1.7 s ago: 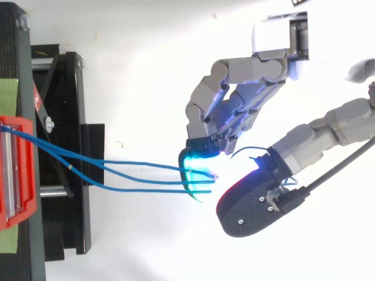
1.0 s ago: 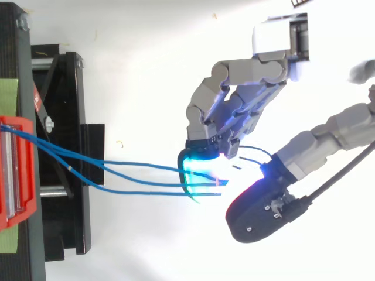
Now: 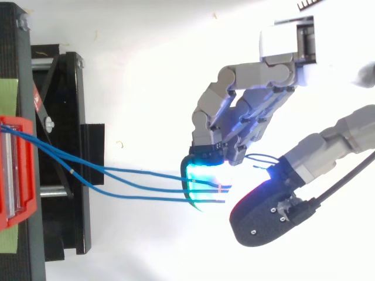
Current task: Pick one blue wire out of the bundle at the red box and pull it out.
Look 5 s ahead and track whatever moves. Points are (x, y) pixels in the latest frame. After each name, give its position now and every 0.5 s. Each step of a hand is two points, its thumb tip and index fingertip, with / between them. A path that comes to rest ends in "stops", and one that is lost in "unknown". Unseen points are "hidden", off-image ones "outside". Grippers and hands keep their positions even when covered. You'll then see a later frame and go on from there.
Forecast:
blue wire: (138, 187) (137, 191) (141, 184) (143, 187) (143, 187) (143, 188) (142, 190) (143, 189) (144, 189) (140, 196) (140, 194)
blue wire: (134, 198) (132, 199) (135, 194) (137, 196) (138, 196) (138, 198) (137, 201) (138, 201) (139, 201) (135, 209) (135, 210)
five-fingered robot hand: (230, 232)/(203, 210) (224, 228)/(201, 210) (242, 238)/(204, 208) (251, 248)/(208, 208) (235, 231)/(214, 211) (239, 234)/(213, 211) (246, 243)/(212, 211) (248, 248)/(215, 212) (243, 240)/(218, 212) (250, 239)/(212, 211) (252, 255)/(209, 214)

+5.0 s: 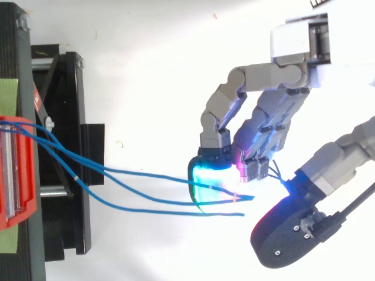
blue wire: (144, 174) (146, 174) (149, 173) (151, 173) (151, 171) (155, 168) (152, 165) (152, 157) (153, 152) stops
blue wire: (140, 194) (143, 191) (147, 188) (150, 184) (149, 184) (155, 170) (151, 172) (150, 170) (151, 169) (150, 170) (148, 171)
blue wire: (135, 210) (139, 207) (144, 204) (148, 201) (146, 200) (152, 193) (143, 202) (103, 193) (84, 186) (89, 189) (94, 193)
five-fingered robot hand: (252, 255)/(209, 214) (253, 252)/(220, 215) (255, 249)/(230, 217) (256, 246)/(241, 218) (268, 250)/(238, 215) (254, 239)/(250, 212) (236, 230)/(233, 206) (206, 203)/(217, 195) (198, 193)/(213, 191) (202, 201)/(212, 192) (207, 208)/(211, 194)

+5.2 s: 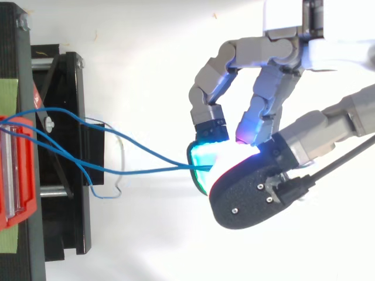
blue wire: (149, 151) (146, 155) (127, 153) (127, 145) (129, 140) (130, 141) (130, 143) (131, 142) (130, 145) (137, 150) (138, 149)
blue wire: (148, 172) (145, 174) (128, 177) (125, 185) (125, 188) (128, 186) (128, 189) (129, 186) (127, 193) (132, 190) (132, 191)
blue wire: (96, 195) (111, 198) (94, 189) (94, 191) (96, 193) (100, 194) (102, 192) (98, 194) (99, 191) (102, 194) (102, 193)
five-fingered robot hand: (209, 211)/(211, 194) (216, 225)/(211, 198) (183, 227)/(179, 201) (168, 224)/(171, 205) (163, 225)/(168, 207) (173, 235)/(172, 209) (180, 247)/(172, 211) (173, 236)/(173, 210) (178, 246)/(172, 212) (172, 238)/(179, 213) (170, 236)/(181, 214)

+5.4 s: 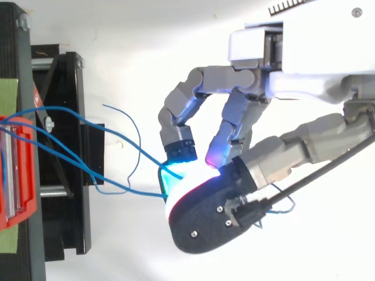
blue wire: (139, 148) (138, 147) (139, 143) (141, 140) (143, 133) (145, 127) (147, 120) (148, 119) (152, 124) (155, 122) (155, 123)
blue wire: (133, 191) (132, 196) (134, 192) (136, 187) (139, 181) (142, 175) (145, 169) (101, 193) (109, 203) (108, 205) (101, 203)
blue wire: (101, 193) (101, 189) (101, 188) (101, 188) (101, 187) (101, 185) (102, 184) (86, 189) (98, 196) (96, 200) (92, 197)
five-fingered robot hand: (169, 234)/(183, 214) (192, 260)/(182, 216) (192, 250)/(184, 211) (185, 230)/(186, 205) (189, 218)/(190, 197) (196, 208)/(194, 189) (203, 199)/(199, 180) (213, 198)/(191, 172) (202, 181)/(197, 172) (196, 170)/(201, 171) (190, 169)/(201, 173)

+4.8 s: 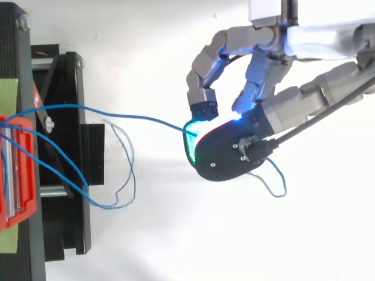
blue wire: (158, 121) (152, 126) (132, 135) (114, 153) (115, 150) (120, 144) (122, 143) (129, 152) (124, 159) (116, 170) (116, 169)
blue wire: (103, 207) (98, 198) (98, 201) (97, 205) (100, 205) stops
blue wire: (92, 201) (91, 191) (88, 194) (85, 201) (85, 203) (85, 202) (86, 200) stops
five-fingered robot hand: (193, 164)/(203, 170) (185, 176)/(197, 176) (144, 193)/(157, 180) (114, 204)/(132, 185) (116, 200)/(134, 183) (124, 196)/(140, 180) (127, 197)/(142, 181) (135, 203)/(148, 187) (128, 210)/(137, 197) (119, 220)/(124, 207) (120, 219)/(124, 207)

